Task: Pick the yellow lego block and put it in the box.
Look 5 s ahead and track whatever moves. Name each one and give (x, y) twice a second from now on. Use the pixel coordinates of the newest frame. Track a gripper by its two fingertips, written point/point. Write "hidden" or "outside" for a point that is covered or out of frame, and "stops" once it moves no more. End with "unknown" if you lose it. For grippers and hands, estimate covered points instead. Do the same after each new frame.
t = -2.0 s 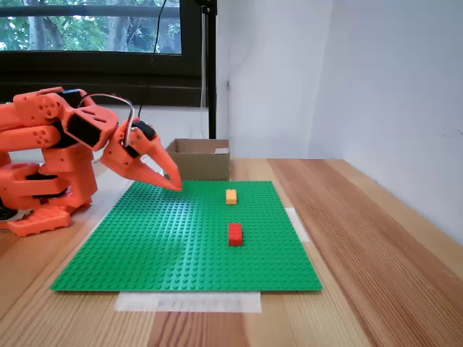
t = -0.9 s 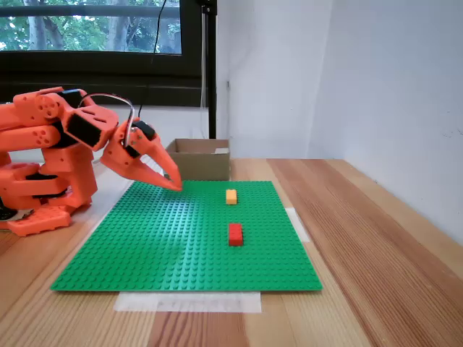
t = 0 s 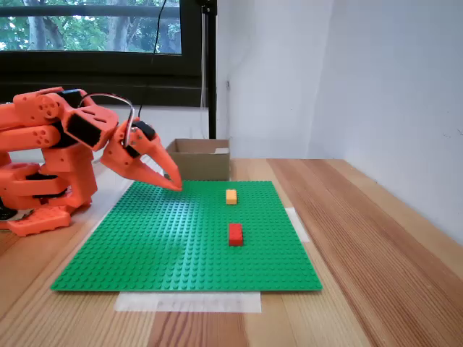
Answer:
gripper: (178, 201)/(178, 201) (178, 201)/(178, 201) (178, 201)/(178, 201) (178, 200)/(178, 200) (176, 195)/(176, 195) (174, 174)/(174, 174) (187, 160)/(188, 160) (202, 151)/(203, 150) (214, 155)/(215, 154) (223, 163)/(224, 163) (225, 165)/(228, 165)

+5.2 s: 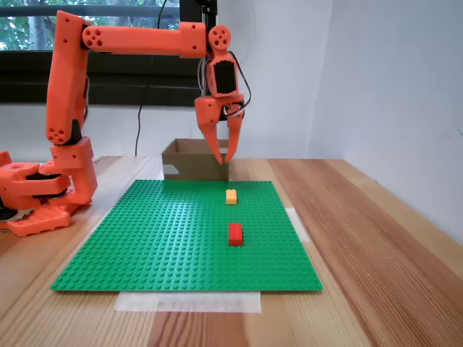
yellow lego block: (231, 197) (231, 197) (231, 197) (231, 197) (231, 197) (231, 197) (231, 197) (231, 197) (228, 197) (228, 192) (227, 185)
gripper: (223, 167)/(226, 167) (225, 178)/(231, 178) (223, 188)/(233, 189) (225, 197)/(237, 197) (225, 196)/(241, 197) (223, 201)/(239, 202) (223, 202)/(239, 203) (223, 203)/(238, 204) (223, 203)/(232, 203) (224, 203)/(232, 203) (225, 198)/(233, 198)

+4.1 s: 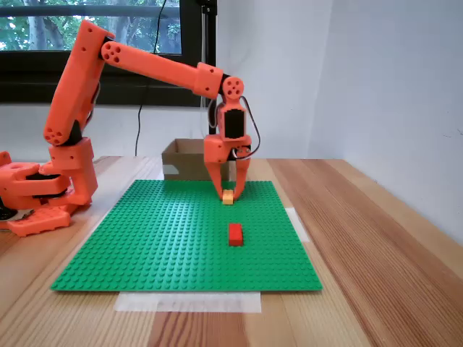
yellow lego block: (228, 197) (228, 190) (227, 184) (228, 175) (228, 155) (222, 136) (206, 122) (192, 116) (193, 128) (196, 144) (198, 154)
gripper: (223, 203)/(232, 203) (224, 203)/(232, 203) (226, 195)/(233, 195) (225, 182)/(232, 181) (225, 161)/(233, 159) (220, 143)/(228, 140) (201, 123)/(208, 121) (190, 118)/(196, 115) (191, 133)/(197, 130) (194, 151)/(200, 149) (197, 160)/(203, 158)

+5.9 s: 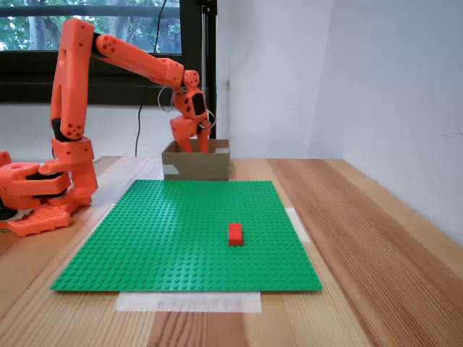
gripper: (196, 165)/(202, 163) (196, 160)/(206, 157) (203, 144)/(211, 139) (210, 119)/(218, 113) (214, 117)/(224, 109) (205, 114)/(213, 105) (192, 128)/(193, 127) (188, 149)/(188, 149) (181, 169)/(181, 169) (181, 186)/(181, 186) (181, 193)/(181, 193)

